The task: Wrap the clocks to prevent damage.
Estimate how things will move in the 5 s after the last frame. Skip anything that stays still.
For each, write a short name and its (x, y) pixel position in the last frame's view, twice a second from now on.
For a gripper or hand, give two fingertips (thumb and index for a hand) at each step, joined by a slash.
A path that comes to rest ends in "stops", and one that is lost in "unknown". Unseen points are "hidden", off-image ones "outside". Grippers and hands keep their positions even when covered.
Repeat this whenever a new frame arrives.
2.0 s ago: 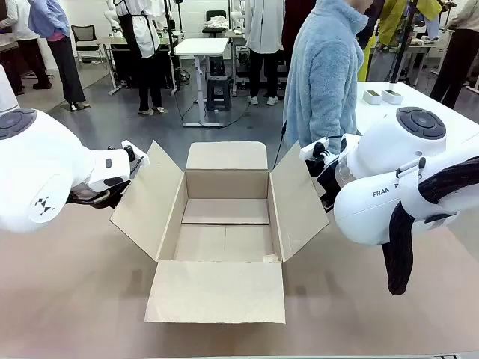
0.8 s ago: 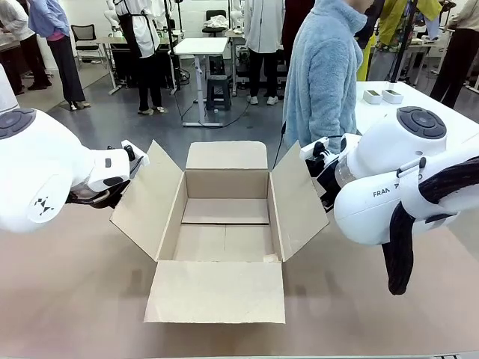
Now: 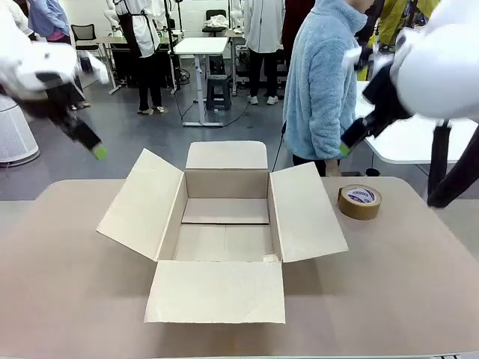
small white clock: hidden (372, 96) (372, 96) hidden (372, 96) (379, 94) (397, 106) (403, 119) stops
hand on the right: outside outside outside outside (367, 98)/(376, 94) (375, 95)/(388, 90) (392, 105)/(405, 103) (400, 116)/(412, 117) (399, 113)/(412, 114) (391, 96)/(403, 93) (388, 93)/(400, 93)
robot's left gripper: (101, 153)/(80, 136) (104, 107)/(83, 85) (102, 110)/(81, 89) (89, 109)/(96, 92) (54, 119)/(68, 104) (46, 121)/(61, 106) (56, 119)/(63, 111) (59, 120)/(66, 113) (62, 122)/(62, 122) (62, 123)/(62, 123) (96, 105)/(96, 105)
robot's right gripper: (372, 133)/(342, 149) (362, 82)/(328, 106) (367, 79)/(333, 102) (359, 95)/(336, 113) (366, 109)/(360, 123) (380, 99)/(373, 112) (373, 105)/(370, 112) (371, 110)/(367, 116) (369, 122)/(369, 122) (369, 125)/(369, 125) (333, 116)/(333, 116)

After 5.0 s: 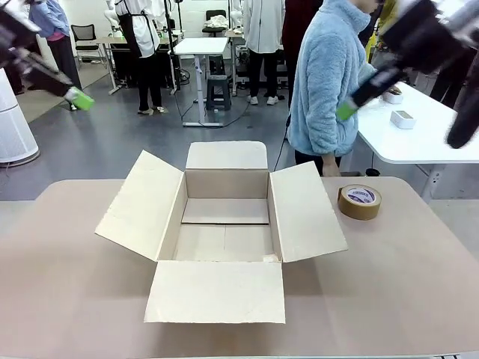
small white clock: (392, 96) (398, 94) (418, 98) (423, 111) (421, 119) (421, 119) (421, 119) (420, 119) (409, 120) (407, 120) hidden
hand on the left: (340, 181)/(335, 191) (340, 181)/(335, 191) (340, 181)/(335, 191) outside outside outside outside outside outside outside (428, 129)/(434, 133)
hand on the right: (388, 93)/(400, 93) (391, 93)/(404, 91) (409, 98)/(424, 94) (413, 109)/(429, 107) (414, 114)/(427, 114) outside outside outside outside outside outside
robot's left gripper: (96, 105)/(96, 105) (143, 149)/(143, 149) (146, 185)/(146, 185) (146, 189)/(145, 189) (144, 195)/(144, 195) (147, 209)/(146, 209) (152, 220)/(151, 220) stops
robot's right gripper: (333, 116)/(333, 116) (295, 157)/(295, 157) (302, 181)/(301, 181) (302, 184)/(301, 184) (311, 194)/(311, 194) (320, 208)/(319, 208) (315, 223)/(314, 223) stops

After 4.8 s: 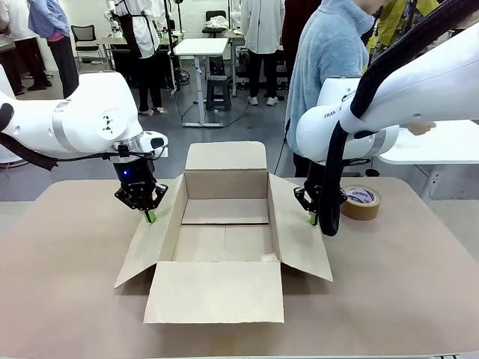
bubble wrap: (423, 130) (423, 130) (425, 130) (426, 130) (427, 130) (424, 128) (416, 126) (411, 125) (407, 125) (404, 126) (402, 124)
hand on the left: (430, 123)/(436, 126) (427, 138)/(432, 143) (448, 135)/(453, 140) (469, 132)/(473, 138) (474, 131)/(478, 138) (473, 122)/(478, 125) outside outside outside (418, 141)/(421, 147) (420, 128)/(426, 132)

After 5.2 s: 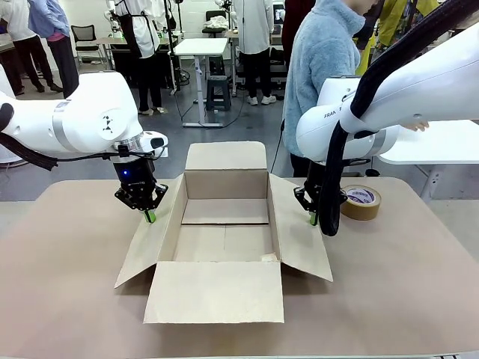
hand on the left: (421, 123)/(427, 126) outside outside outside outside outside outside outside outside outside (404, 120)/(408, 125)

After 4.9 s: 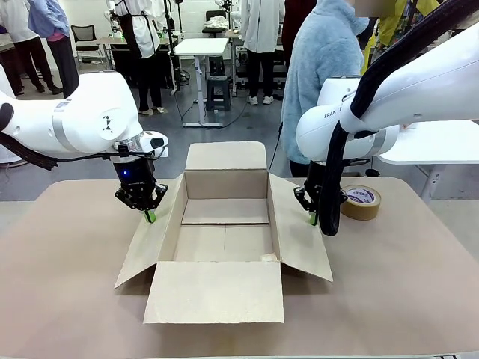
bubble wrap: (398, 120) (397, 120) (395, 120) (395, 120) (394, 120) hidden hidden (281, 117) (257, 111) (239, 128) (229, 202)
hand on the left: (404, 120)/(409, 125) (403, 121)/(406, 127) (399, 121)/(403, 127) (399, 121)/(403, 127) outside outside (320, 109)/(322, 117) (266, 107)/(257, 122) (244, 102)/(232, 113) (227, 117)/(212, 127) (219, 185)/(201, 199)
hand on the right: outside outside outside outside outside outside outside outside outside (266, 119)/(270, 130) (249, 179)/(259, 194)

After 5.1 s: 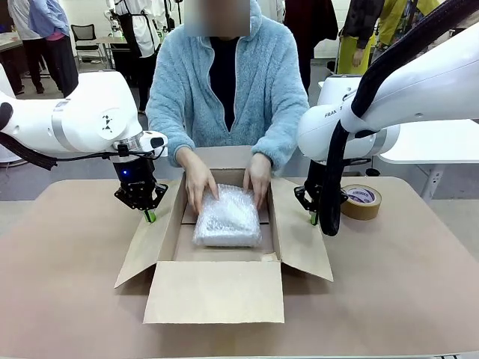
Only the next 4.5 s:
hand on the left: (218, 198)/(199, 213) (209, 166)/(201, 188) (181, 179)/(180, 189) outside outside outside outside outside outside outside
hand on the right: (245, 191)/(257, 207) (250, 172)/(258, 185) (277, 180)/(281, 189) outside outside outside outside outside outside outside
robot's left gripper: (152, 220)/(152, 220) (152, 220)/(152, 220) (154, 215)/(153, 215) (95, 184)/(94, 184) (70, 180)/(70, 180) (55, 178)/(55, 178) (32, 170)/(32, 170) (38, 171)/(38, 171) (45, 170)/(45, 169) (45, 170)/(45, 169)
robot's right gripper: (314, 223)/(314, 223) (314, 223)/(314, 223) (318, 217)/(317, 217) (367, 186)/(367, 186) (391, 187)/(391, 187) (406, 196)/(406, 196) (408, 196)/(408, 196) (409, 196)/(409, 197) stops

